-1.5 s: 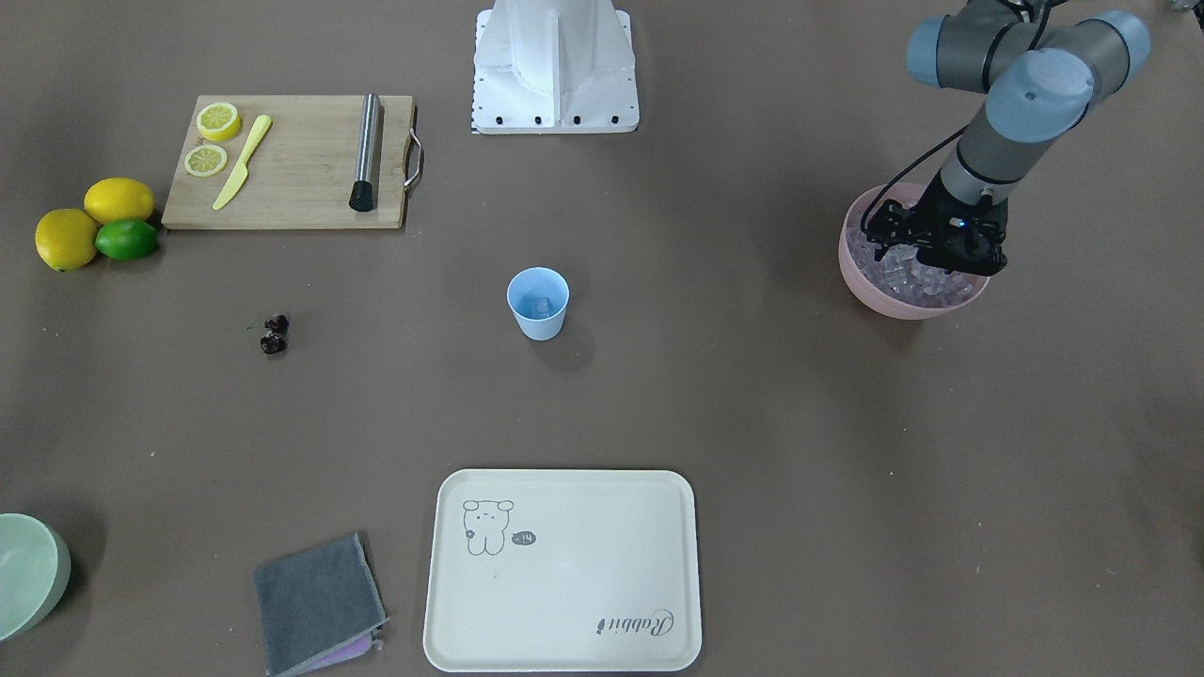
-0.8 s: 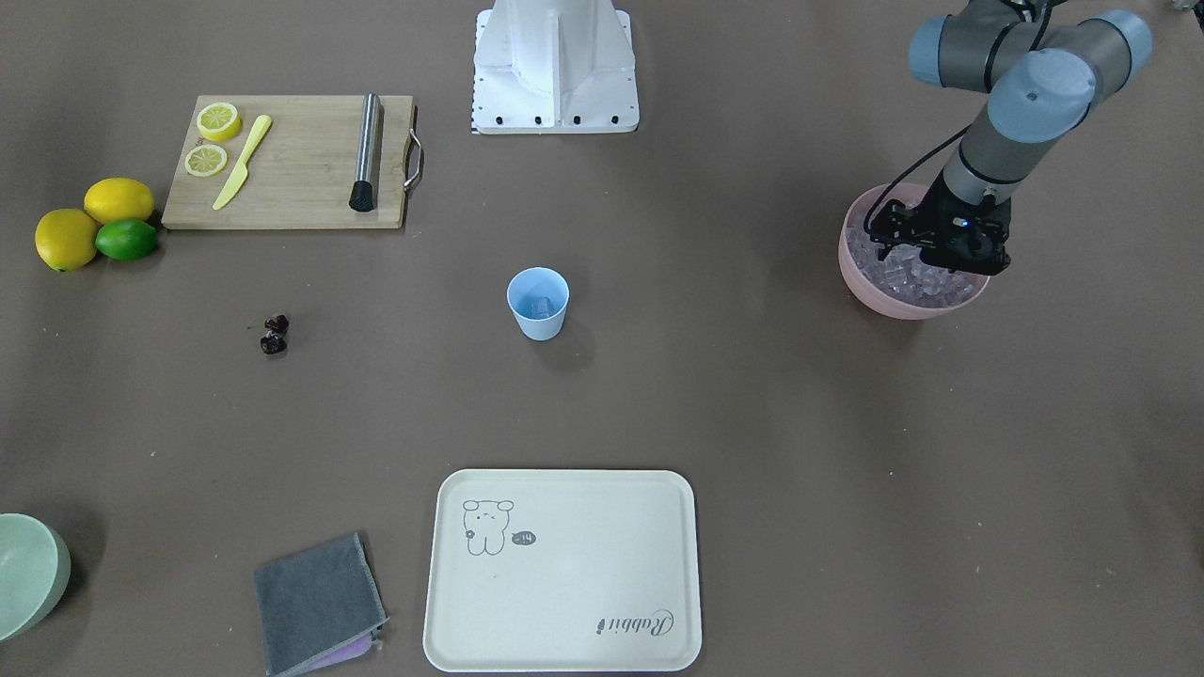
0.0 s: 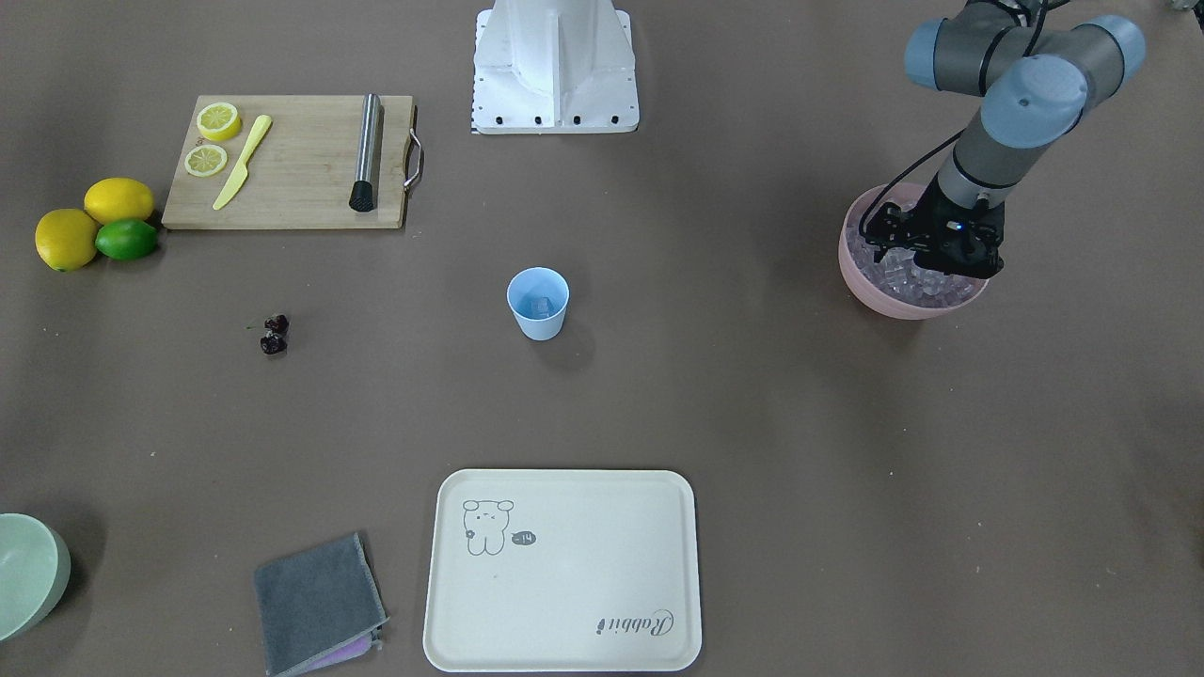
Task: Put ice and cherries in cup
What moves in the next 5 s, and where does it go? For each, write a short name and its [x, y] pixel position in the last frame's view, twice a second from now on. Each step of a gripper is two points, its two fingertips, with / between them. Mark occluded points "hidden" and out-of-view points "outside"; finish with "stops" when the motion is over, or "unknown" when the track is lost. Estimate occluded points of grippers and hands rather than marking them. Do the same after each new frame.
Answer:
clear ice cube: [909, 269] [913, 261] [917, 253] [922, 245] [883, 241] [816, 242] [693, 252] [570, 262] [545, 285] [543, 301] [545, 305]
robot's left gripper: [942, 270]/[880, 258] [926, 270]/[890, 263] [917, 265]/[900, 262] [930, 246]/[913, 242] [912, 227]/[894, 222] [775, 253]/[757, 247] [639, 253]/[621, 246] [576, 264]/[558, 256] [555, 279]/[538, 272] [566, 275]/[509, 254] [642, 281]/[570, 258]

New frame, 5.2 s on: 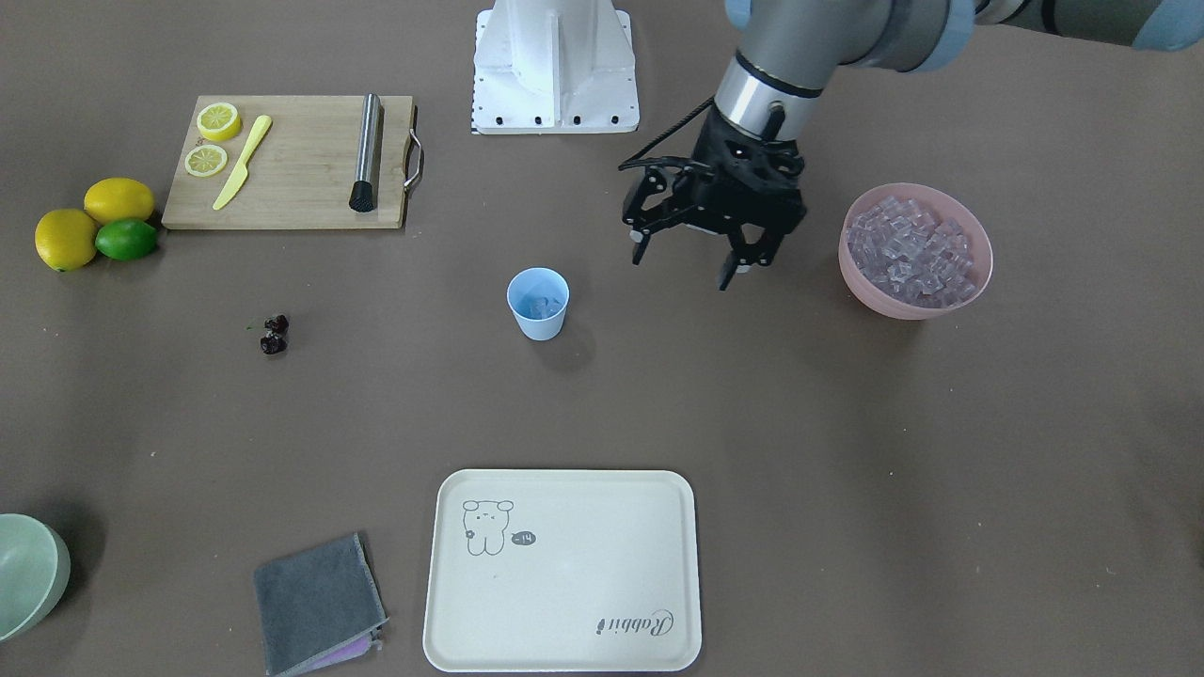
dark cherries: [275, 335] [275, 335] [275, 335] [275, 335] [275, 335] [275, 335] [275, 335] [274, 334] [273, 333] [299, 323] [339, 309]
robot's left gripper: [722, 284]/[645, 261] [834, 285]/[752, 258] [859, 288]/[776, 259] stops
robot's right gripper: outside [113, 269]/[28, 286] [225, 295]/[150, 308] [271, 306]/[201, 315] [298, 305]/[231, 313] [300, 315]/[234, 323] [299, 319]/[236, 327] [284, 327]/[253, 331] [272, 327]/[269, 327] [278, 317]/[275, 317] [341, 302]/[339, 302]

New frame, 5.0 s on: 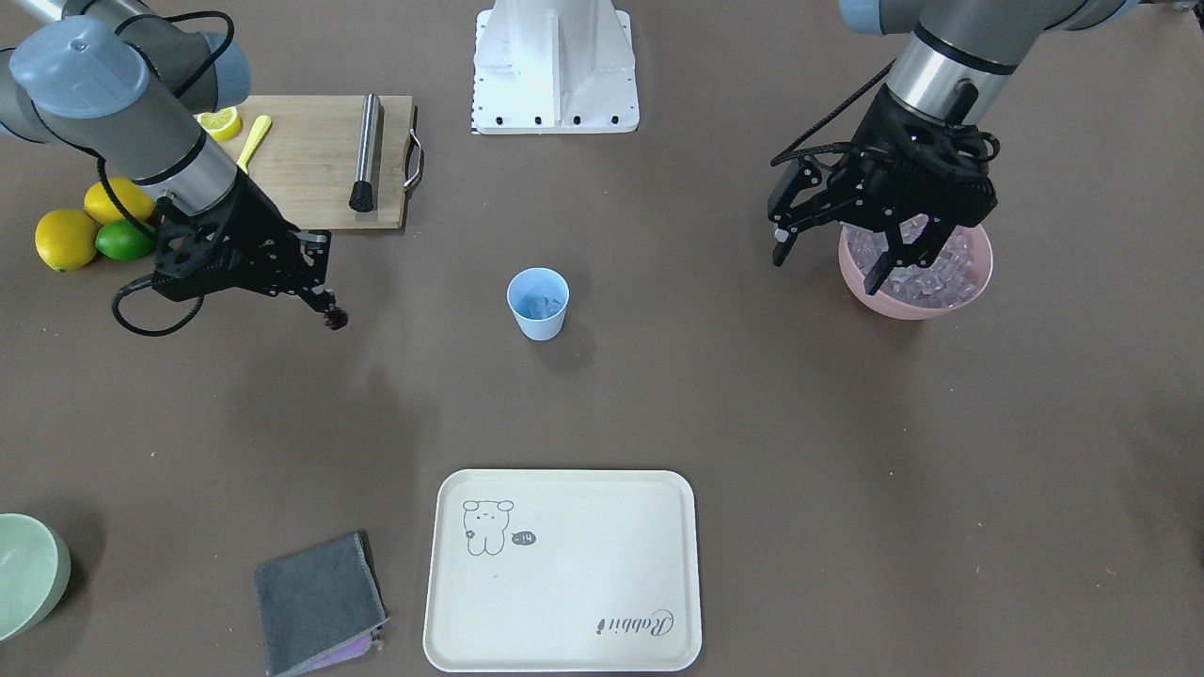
dark cherries: [331, 310] [416, 301] [501, 292] [539, 291] [535, 297] stops
robot's left gripper: [865, 288]/[782, 262] [864, 288]/[780, 262] [862, 287]/[779, 259] [859, 288]/[777, 261] [854, 288]/[772, 260] [851, 290]/[769, 262] [857, 293]/[774, 266] [926, 320]/[838, 301] [1067, 345]/[976, 339] outside/[1202, 305] outside
robot's right gripper: [328, 304]/[326, 305] [473, 271]/[471, 271] [542, 257]/[540, 258] [540, 289]/[538, 290] [541, 285]/[539, 285] [540, 281]/[529, 284] [553, 253]/[491, 268] [409, 250]/[338, 261] [214, 288]/[138, 302] outside outside

